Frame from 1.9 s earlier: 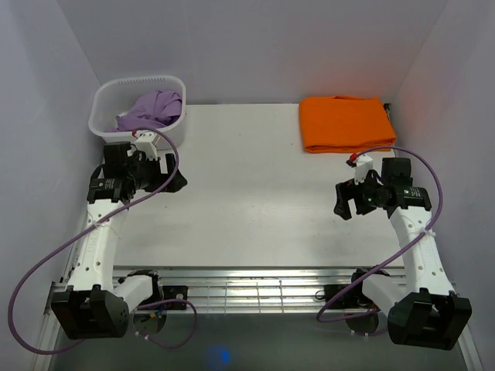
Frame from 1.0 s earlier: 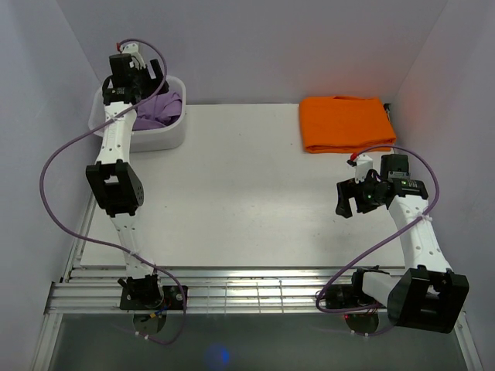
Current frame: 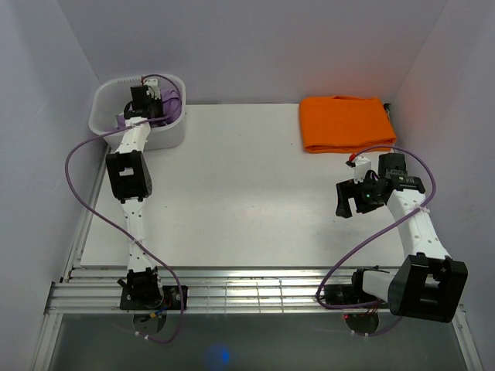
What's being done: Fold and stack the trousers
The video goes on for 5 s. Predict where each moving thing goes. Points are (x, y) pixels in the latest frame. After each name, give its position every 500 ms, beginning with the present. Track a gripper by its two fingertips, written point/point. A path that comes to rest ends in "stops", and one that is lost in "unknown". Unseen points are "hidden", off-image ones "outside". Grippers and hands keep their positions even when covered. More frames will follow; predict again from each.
purple trousers: (152, 112) (161, 107) (200, 127) (231, 157) (245, 202) (246, 206) (246, 206) (249, 203) (281, 182) (292, 178) (291, 181)
robot's left gripper: (162, 116)/(162, 116) (131, 22)/(131, 22) outside (227, 113)/(227, 113) (288, 158)/(289, 160) (207, 138)/(221, 141) (162, 168)/(182, 163) (170, 169)/(185, 163) (208, 154)/(208, 154) (265, 243)/(262, 251) (211, 152)/(219, 162)
robot's right gripper: (337, 213)/(358, 206) (338, 210)/(359, 202) (336, 206)/(358, 197) (338, 205)/(359, 194) (335, 207)/(354, 193) (307, 184)/(320, 164) (253, 207)/(255, 183) (259, 207)/(261, 189) (277, 151)/(277, 150) (297, 122)/(297, 121) (309, 115)/(309, 115)

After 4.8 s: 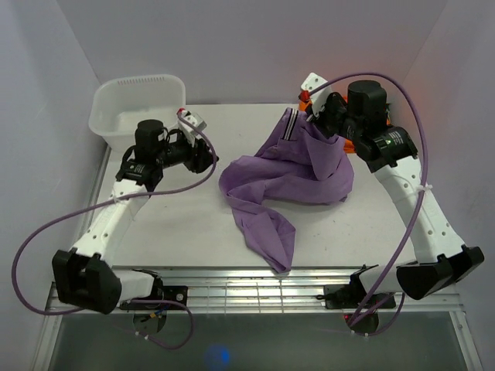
purple trousers: (291, 182) (293, 179) (292, 175) (289, 173) (290, 175) (294, 182) (299, 192) (302, 197) (311, 185) (282, 185) (212, 211)
robot's left gripper: (211, 150)/(220, 160) (243, 192)/(244, 197) (220, 167)/(229, 183) (242, 156)/(252, 173) (240, 145)/(251, 164) (247, 131)/(258, 152) (259, 134)/(263, 159) (277, 152)/(276, 173) (287, 146)/(287, 146) (254, 158)/(254, 158) (176, 181)/(176, 181)
robot's right gripper: (310, 114)/(310, 114) (309, 114)/(309, 114) (309, 103)/(309, 102) (311, 98)/(311, 98) (315, 102)/(315, 102) (329, 111)/(329, 111) (323, 122)/(323, 122) (322, 131)/(322, 131) (376, 99)/(377, 99) (312, 73)/(312, 73) (200, 130)/(200, 130)

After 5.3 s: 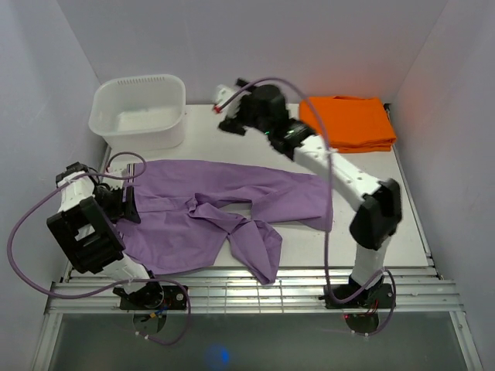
purple trousers: (212, 213) (212, 213) (212, 213) (212, 213) (212, 212) (218, 211) (231, 209) (233, 209) stops
robot's left gripper: (125, 223)/(140, 221) (144, 187)/(161, 190) (147, 192)/(164, 189) (147, 197)/(164, 193) (144, 199)/(161, 195) (143, 198)/(160, 194) (141, 195)/(158, 192) (142, 188)/(158, 186) (147, 194)/(163, 192) (148, 199)/(165, 196) (154, 202)/(154, 202)
robot's right gripper: (230, 117)/(242, 90) (281, 167)/(285, 153) (242, 202)/(253, 189) (256, 207)/(265, 201) (270, 196)/(275, 191) (295, 183)/(296, 182) (405, 161)/(412, 152) (369, 146)/(383, 126) (274, 229)/(277, 212) (249, 238)/(255, 225) (286, 196)/(286, 196)

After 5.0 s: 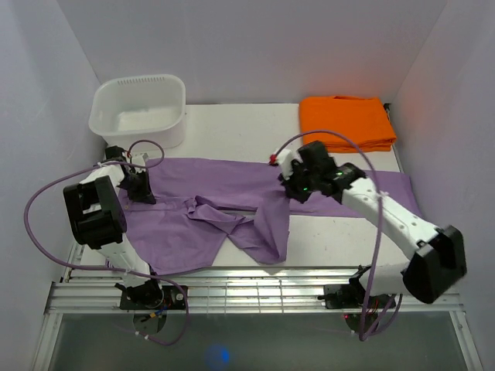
purple trousers: (234, 207) (225, 203) (223, 204) (229, 208) (230, 209) (230, 209) (225, 204) (229, 203) (245, 210) stops
robot's left gripper: (154, 202)/(154, 202) (130, 199)/(130, 199) (121, 194)/(121, 194) (120, 197)/(132, 196) (130, 212)/(140, 210) (133, 212)/(142, 210) (135, 215)/(143, 213) (138, 219)/(138, 219) (129, 219)/(129, 219) (113, 213)/(117, 212) (126, 206)/(129, 206)
robot's right gripper: (286, 196)/(287, 195) (380, 193)/(380, 193) (411, 208)/(411, 208) (403, 249)/(417, 230) (405, 236)/(416, 213) (383, 230)/(389, 212) (363, 233)/(365, 223) (374, 198)/(374, 197) (375, 240)/(376, 239) (381, 240)/(384, 221) (364, 188)/(372, 179)

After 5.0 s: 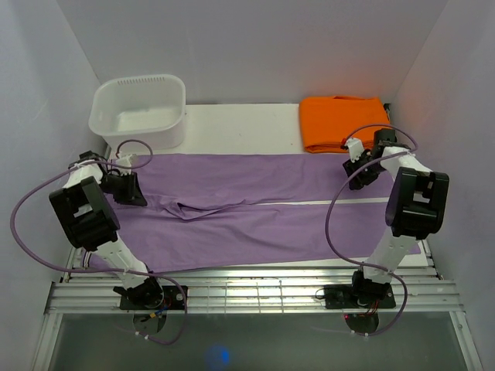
purple trousers: (247, 210) (250, 213) (257, 220) (258, 222) (259, 225) stops
robot's left gripper: (144, 204)/(147, 203) (159, 208)/(161, 208) (167, 215)/(169, 216) (163, 190)/(164, 190) (160, 205)/(161, 206) (145, 171)/(154, 181) (131, 155)/(138, 169) (131, 177)/(135, 185) (134, 185)/(134, 185) (134, 185)/(134, 185) (134, 180)/(135, 183)
robot's right gripper: (351, 188)/(358, 184) (378, 206)/(384, 200) (388, 198)/(394, 193) (358, 182)/(363, 178) (379, 205)/(383, 201) (387, 197)/(399, 179) (387, 181)/(397, 163) (387, 179)/(396, 161) (388, 179)/(396, 161) (384, 184)/(391, 168) (385, 184)/(385, 184)

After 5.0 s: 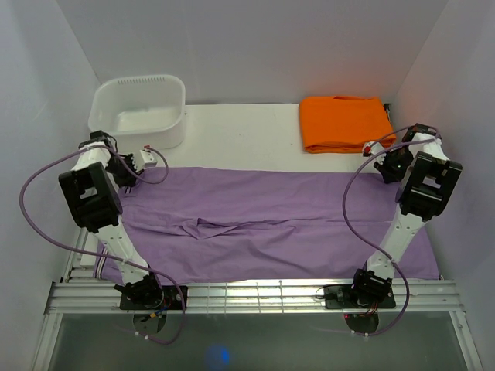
purple trousers: (261, 226) (261, 226) (261, 226) (261, 221) (252, 220) (254, 235) (253, 232) (248, 212) (243, 214) (244, 218) (244, 218)
robot's left gripper: (135, 183)/(135, 184) (132, 167)/(135, 175) (136, 174)/(137, 176) (130, 166)/(130, 166) (105, 188)/(105, 188) (121, 248)/(121, 248) (126, 230)/(126, 230) (111, 193)/(111, 193) (99, 203)/(99, 203) (81, 207)/(92, 216) (102, 199)/(112, 210)
robot's right gripper: (385, 183)/(385, 183) (384, 187)/(385, 187) (384, 189)/(384, 188) (400, 165)/(400, 165) (430, 203)/(430, 203) (403, 256)/(403, 256) (392, 225)/(392, 225) (398, 209)/(398, 209) (389, 233)/(389, 233) (407, 225)/(413, 202) (362, 210)/(365, 188)

